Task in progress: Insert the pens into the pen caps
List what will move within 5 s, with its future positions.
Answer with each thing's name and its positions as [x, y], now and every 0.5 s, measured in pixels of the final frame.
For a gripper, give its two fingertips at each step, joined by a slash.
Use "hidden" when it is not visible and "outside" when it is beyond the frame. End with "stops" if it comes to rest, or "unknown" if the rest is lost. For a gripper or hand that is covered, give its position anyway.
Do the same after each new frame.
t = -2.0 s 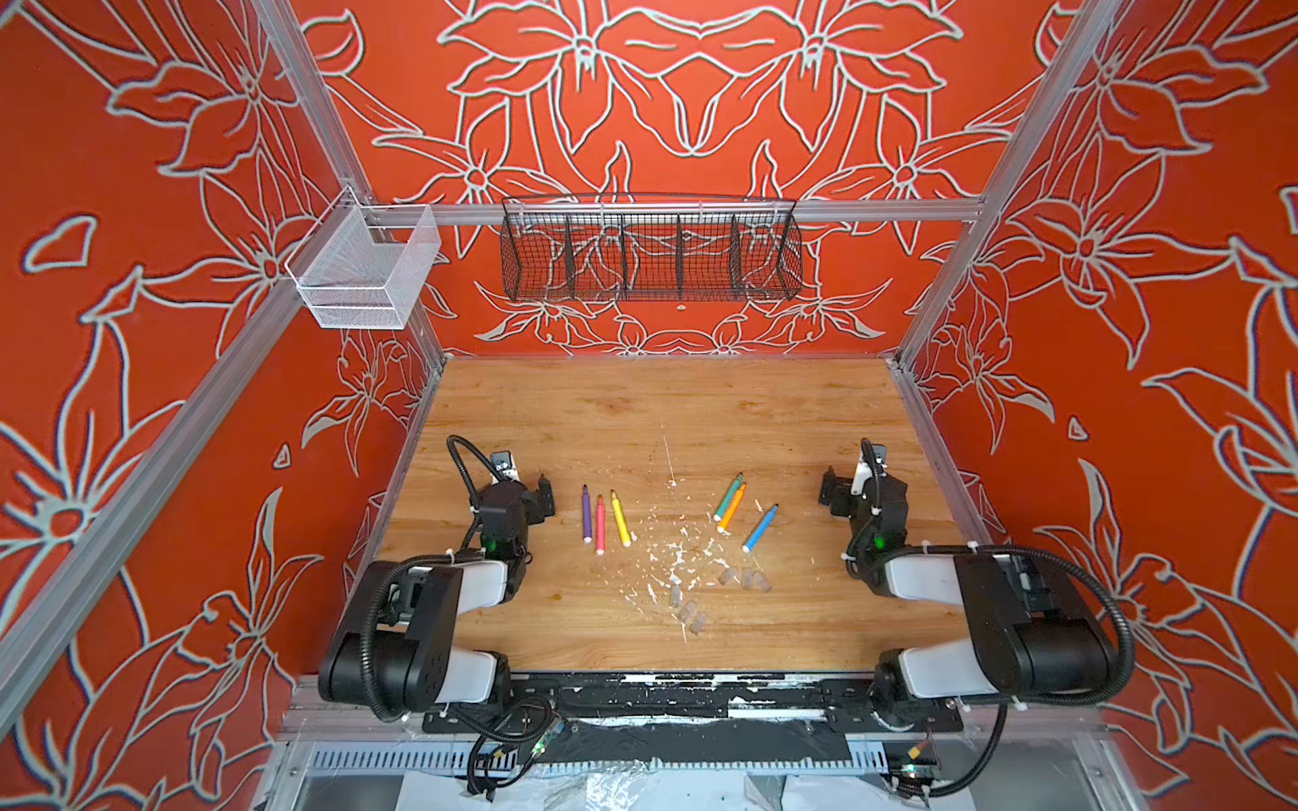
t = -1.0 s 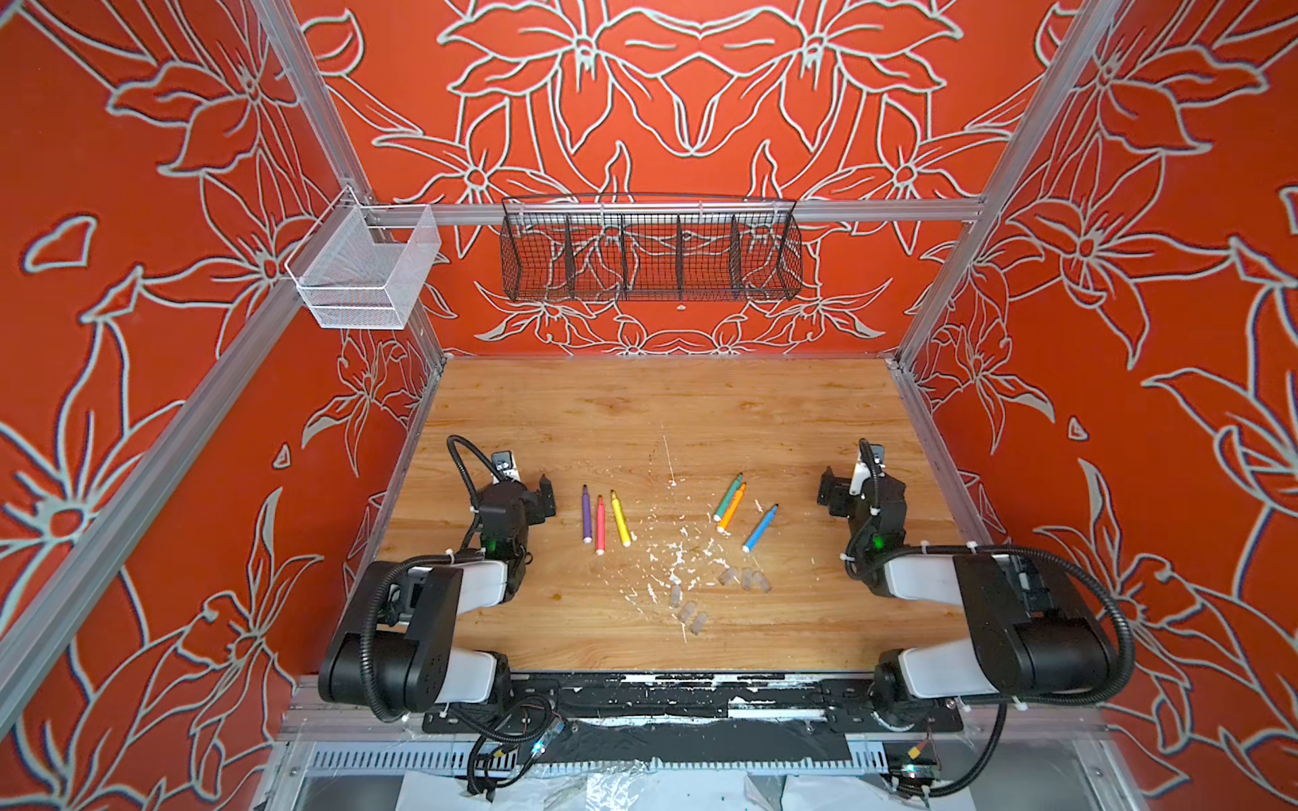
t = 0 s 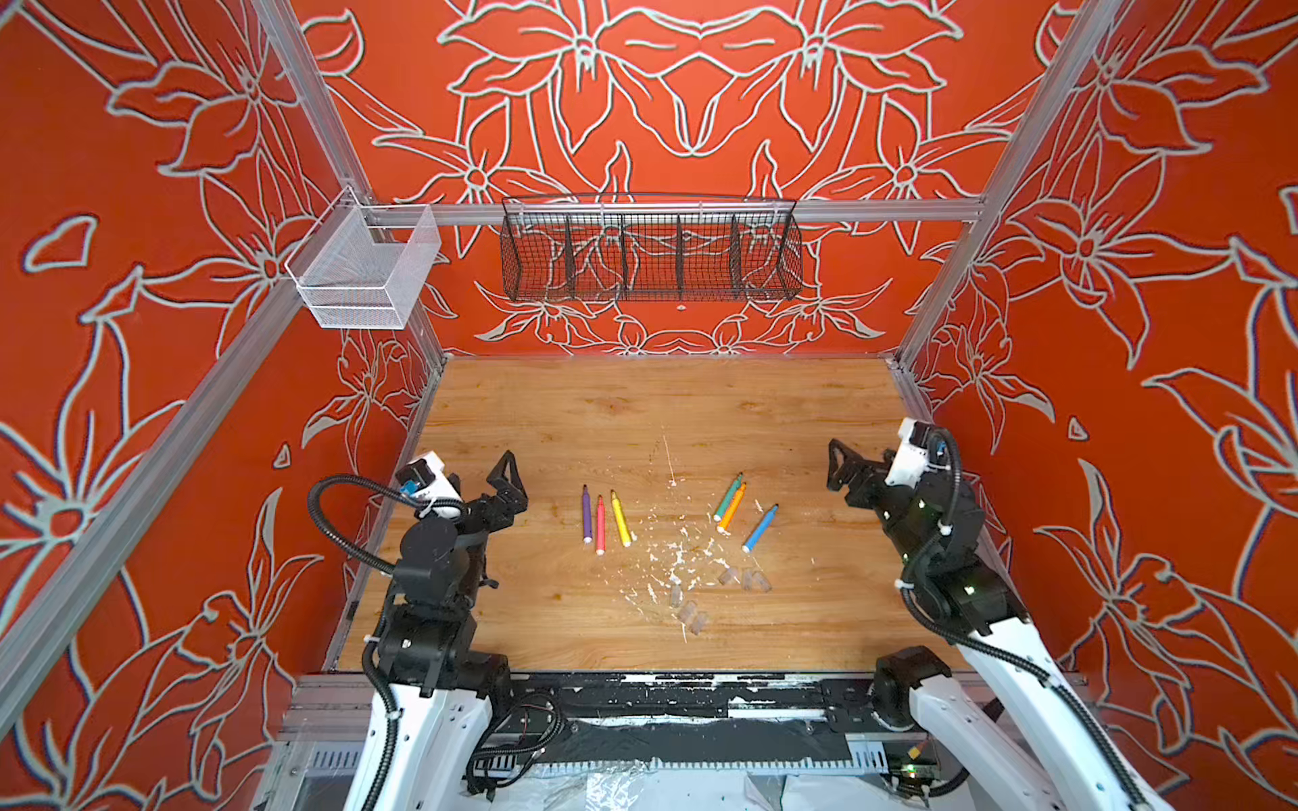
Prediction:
robot's left gripper: [461, 474]/[510, 455] [497, 478]/[532, 454] [592, 527]/[619, 520] [617, 547]/[640, 542] [637, 555]/[658, 552] [644, 557]/[662, 555] [630, 534]/[648, 531] [612, 532]/[627, 528] [614, 531]/[627, 529] stops
robot's right gripper: [833, 442]/[883, 450] [792, 486]/[834, 492] [799, 489]/[843, 496] stops

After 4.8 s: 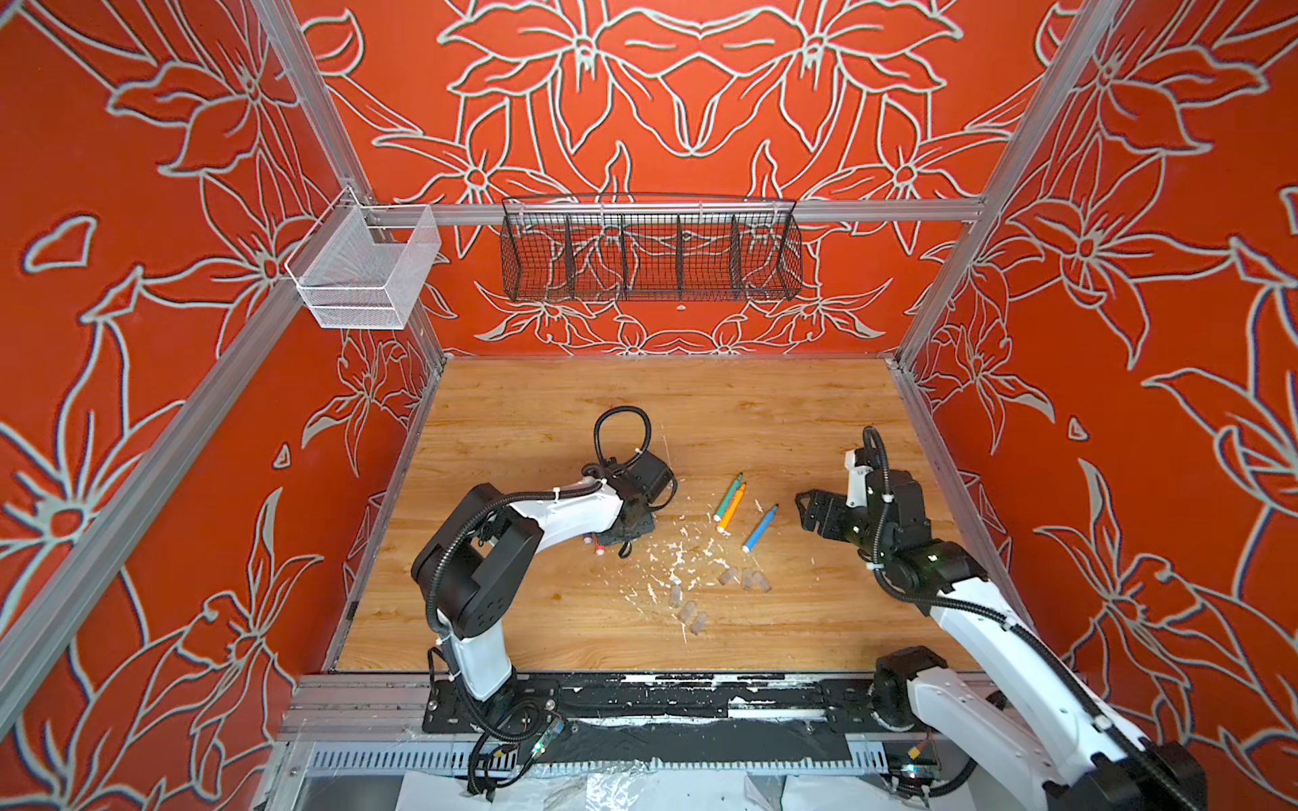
yellow pen: hidden [627, 511] [645, 482] [711, 517] [720, 522] [716, 522] [714, 523] [712, 523] [709, 519] [662, 500] [637, 489]
robot's left gripper: [621, 530]/[626, 528] [623, 533]/[627, 532] [641, 477]/[645, 477] [711, 535]/[715, 538] [711, 532]/[715, 535] [706, 529]/[710, 532] [705, 525]/[715, 534] [706, 529]/[719, 540] [711, 533]/[716, 538] [645, 499]/[651, 500] [637, 500]/[643, 501]
robot's right gripper: [799, 496]/[839, 505] [796, 497]/[835, 505] [777, 488]/[801, 500] [738, 498]/[755, 502] [722, 500]/[736, 505] [717, 503]/[721, 504] [717, 511]/[721, 513] [714, 513]/[716, 515] [717, 511]/[721, 515] [736, 516]/[754, 520] [765, 578]/[785, 579]

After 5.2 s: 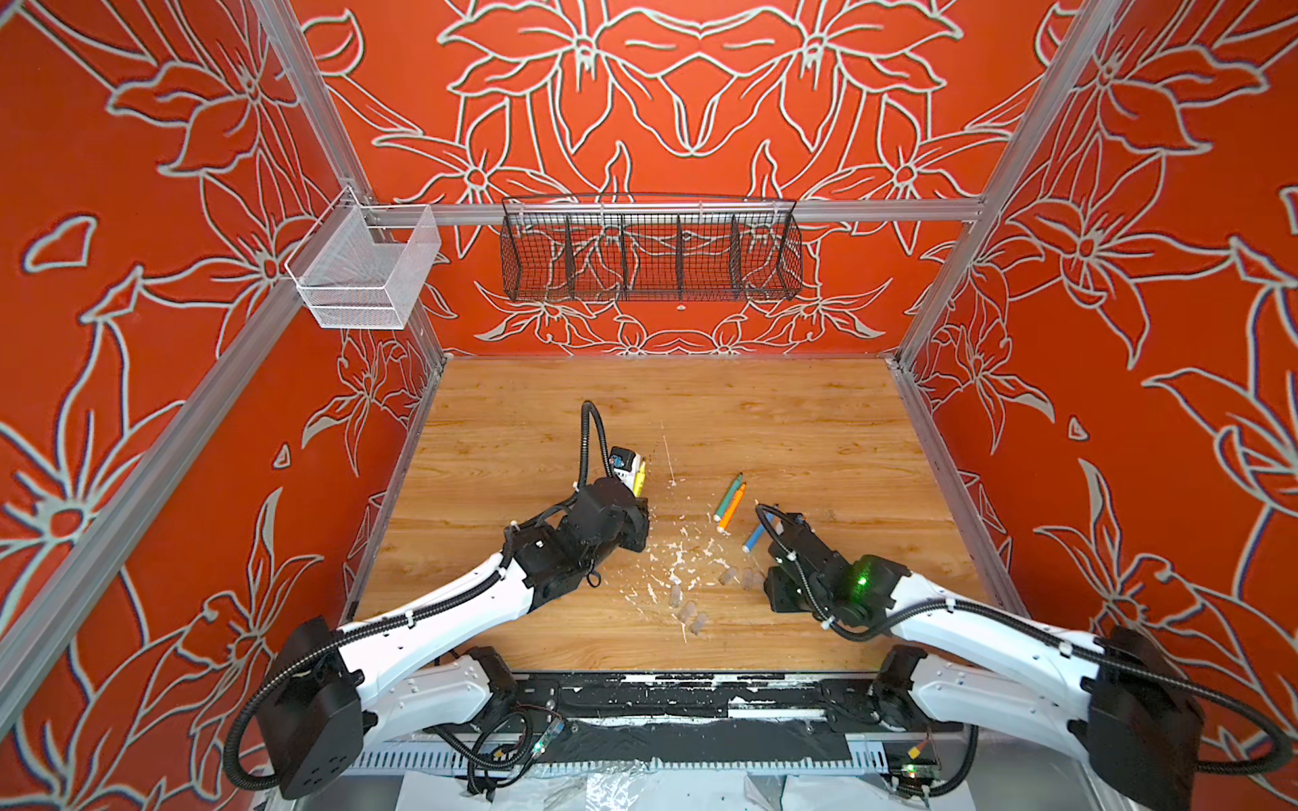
yellow pen: [637, 489] [639, 487] [641, 487] [642, 487] [643, 487] [643, 489] [650, 496] [668, 505] stops
clear pen cap: [760, 582] hidden hidden hidden hidden hidden hidden hidden [727, 492] [711, 484] [698, 482]
robot's left gripper: [637, 499]/[643, 501] [639, 498]/[644, 499] [641, 498]/[647, 500] [642, 499]/[648, 501] [644, 498]/[650, 500] [644, 499]/[650, 501] [654, 508]/[660, 511] [674, 520]/[679, 524] stops
robot's right gripper: [766, 586]/[785, 586] [761, 593]/[781, 590] [762, 585]/[774, 584] [757, 577]/[771, 575] [756, 575]/[770, 573] [760, 575]/[767, 575] [773, 575]/[780, 575] [755, 512]/[762, 512] [725, 491]/[730, 491] [710, 475]/[714, 476] [699, 479]/[703, 479]

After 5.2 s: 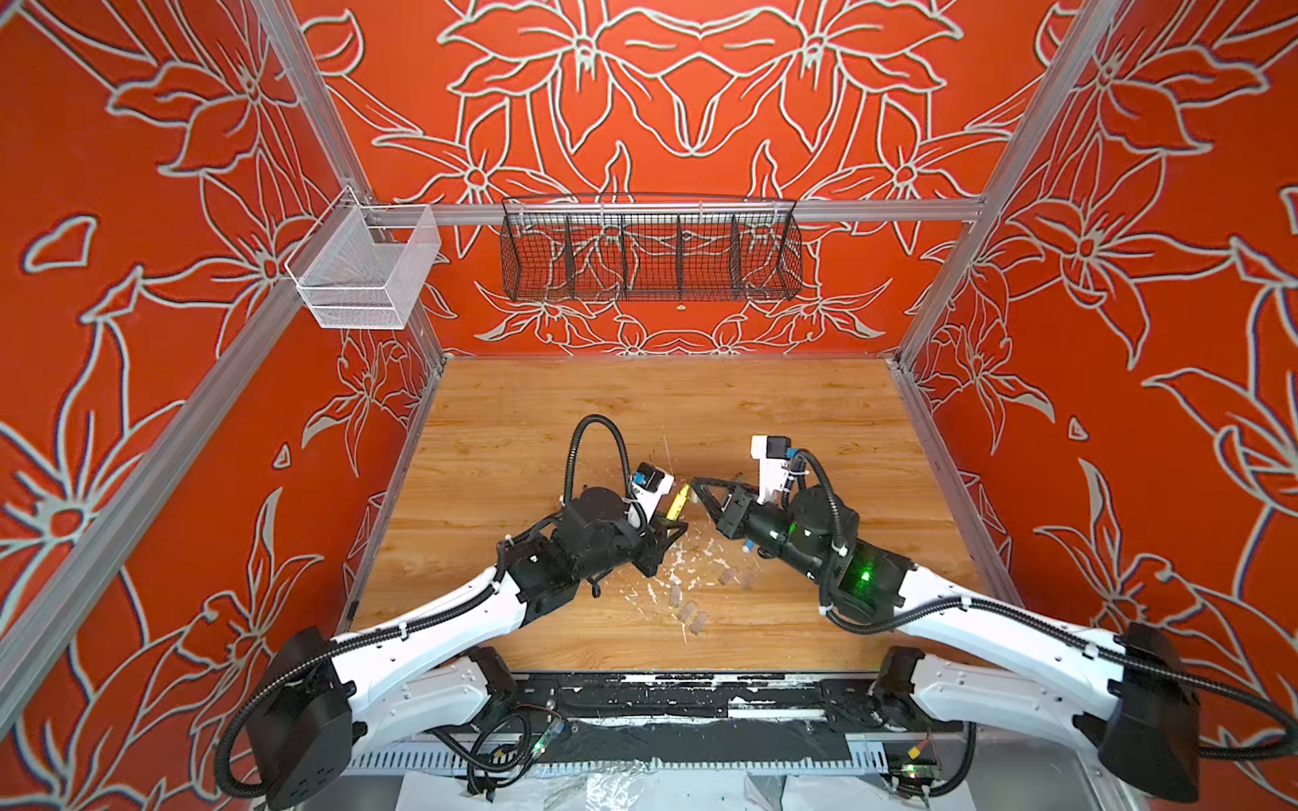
robot's right gripper: [693, 482]/[697, 482] [702, 466]/[707, 467] [691, 462]/[696, 463] [685, 464]/[689, 465] [671, 481]/[676, 481] [666, 487]/[670, 486] [665, 496]/[676, 495] [681, 488]/[699, 483] [665, 467]/[679, 467] [661, 471]/[665, 471] [657, 462]/[662, 461]

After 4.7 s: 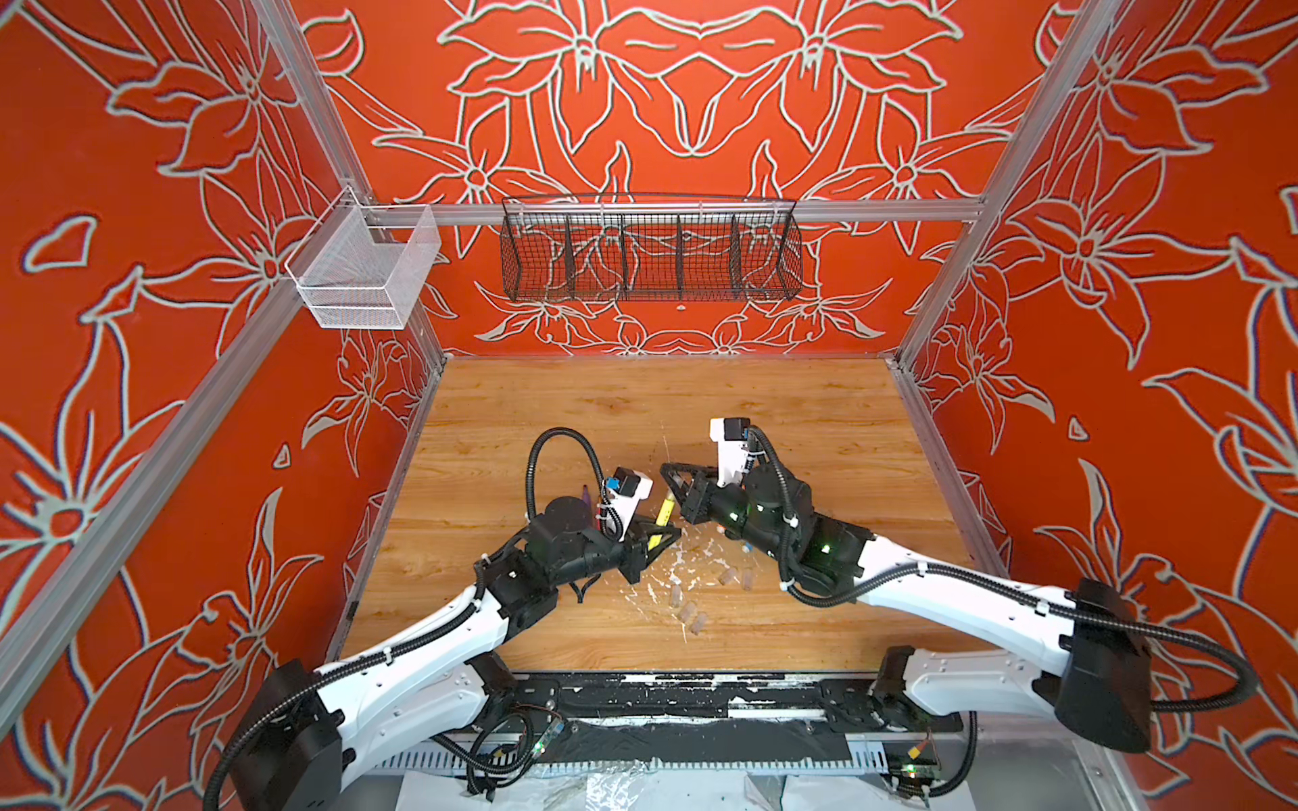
yellow pen: [661, 519] [659, 517] [661, 527] [667, 507] [665, 501] hidden hidden [619, 485] [628, 488] [635, 495] [637, 499]
robot's left gripper: [673, 526]/[677, 530] [668, 520]/[672, 523] [668, 533]/[672, 538] [677, 508]/[681, 512] [674, 499]/[678, 504] [629, 447]/[634, 449] [578, 492]/[583, 491] [617, 488]/[622, 488] [630, 498]/[635, 497] [633, 502]/[642, 501] [611, 501]/[638, 500]
robot's right gripper: [660, 471]/[665, 471] [657, 471]/[662, 470] [660, 488]/[665, 487] [668, 464]/[672, 464] [671, 458]/[674, 457] [659, 513]/[675, 506] [732, 487]/[765, 483] [782, 488]/[823, 491] [816, 494]/[857, 503] stops

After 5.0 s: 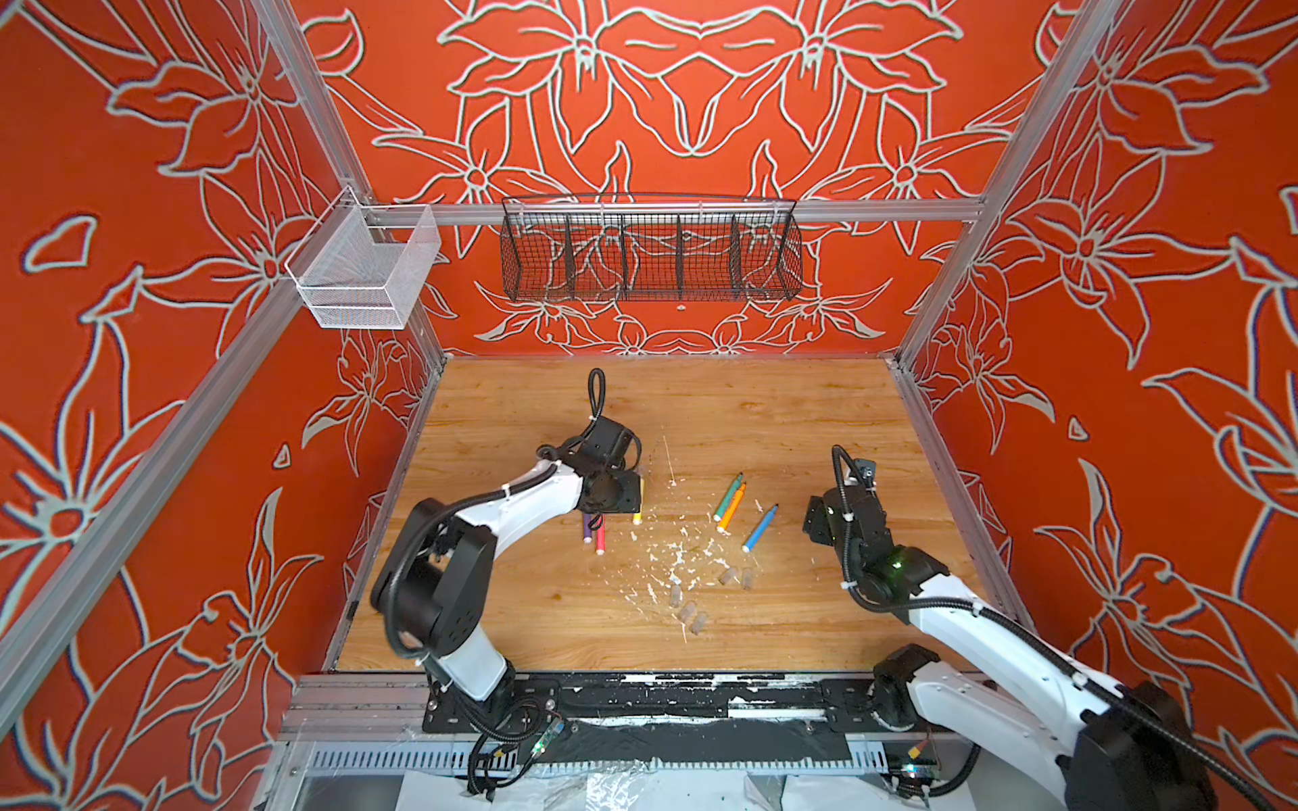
pink pen: [600, 523] [600, 523] [600, 523] [600, 523] [604, 523] [604, 523] hidden [688, 481] [706, 491] [722, 499] [726, 503]
robot's left gripper: [611, 501]/[638, 501] [599, 514]/[624, 511] [590, 533]/[611, 532] [592, 540]/[607, 539] [601, 536]/[610, 536] [603, 536]/[608, 535] [618, 491]/[623, 490] [678, 502]/[683, 504] [699, 507]/[704, 510] [714, 516]/[718, 519] [719, 524]/[723, 527]
robot's right gripper: [815, 499]/[857, 508] [816, 499]/[858, 508] [816, 498]/[858, 508] [817, 498]/[859, 508] [817, 498]/[859, 508] [817, 497]/[859, 507] [819, 495]/[860, 506] [806, 492]/[845, 503] [764, 497]/[787, 505] [726, 518]/[748, 521] [719, 516]/[739, 518]

